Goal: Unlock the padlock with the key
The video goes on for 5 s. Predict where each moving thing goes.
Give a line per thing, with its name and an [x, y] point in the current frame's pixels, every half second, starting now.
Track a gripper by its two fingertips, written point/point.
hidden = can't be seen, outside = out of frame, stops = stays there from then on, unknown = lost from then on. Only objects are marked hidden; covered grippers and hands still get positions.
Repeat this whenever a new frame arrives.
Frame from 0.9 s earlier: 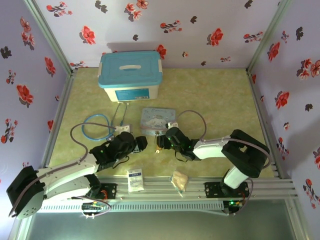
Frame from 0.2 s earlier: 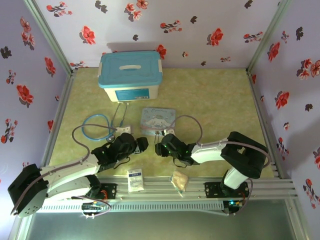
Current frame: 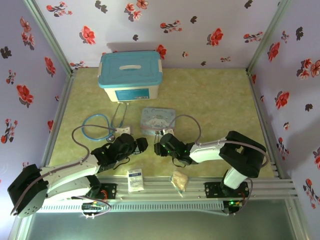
small brass padlock: [157, 143] [157, 143] [158, 143] [158, 143] [158, 141] [159, 140] [162, 138] [165, 134] [170, 134] [174, 135] [178, 138]
small metal key: hidden hidden [155, 151] [155, 150] [154, 148] [154, 146] [155, 141] [158, 137] [164, 137] [170, 138] [174, 144]
robot's left gripper: [136, 143]/[146, 141] [136, 142]/[146, 140] [134, 133]/[145, 131] [133, 121]/[145, 120] [139, 120]/[147, 120] [143, 118]/[148, 118] [144, 118]/[149, 118] [143, 118]/[148, 118] stops
robot's right gripper: [157, 146]/[163, 144] [156, 144]/[160, 144] [158, 145]/[160, 145] [158, 144]/[159, 144] [157, 142]/[158, 142] [160, 139]/[161, 140] [160, 136]/[161, 137] [166, 133]/[166, 134] [173, 134]/[173, 134] [173, 135]/[174, 136] [173, 137]/[174, 138]

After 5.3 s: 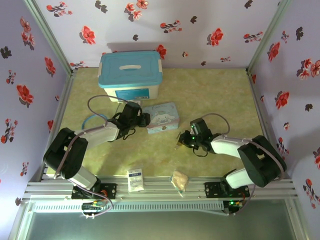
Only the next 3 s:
small brass padlock: [179, 140] [187, 141] [189, 141] [191, 141] stops
small metal key: [177, 147] [185, 149] [188, 149] stops
robot's left gripper: [140, 117]/[148, 117] [141, 114]/[151, 114] [147, 112]/[156, 111] [144, 103]/[154, 102] [101, 104]/[119, 101] [83, 122]/[101, 119] [84, 116]/[101, 112]
robot's right gripper: [181, 140]/[182, 141] [187, 141]/[189, 142] [186, 141]/[191, 142] [194, 138]/[201, 139] [212, 114]/[231, 119] [221, 118]/[238, 123] [221, 109]/[237, 114]

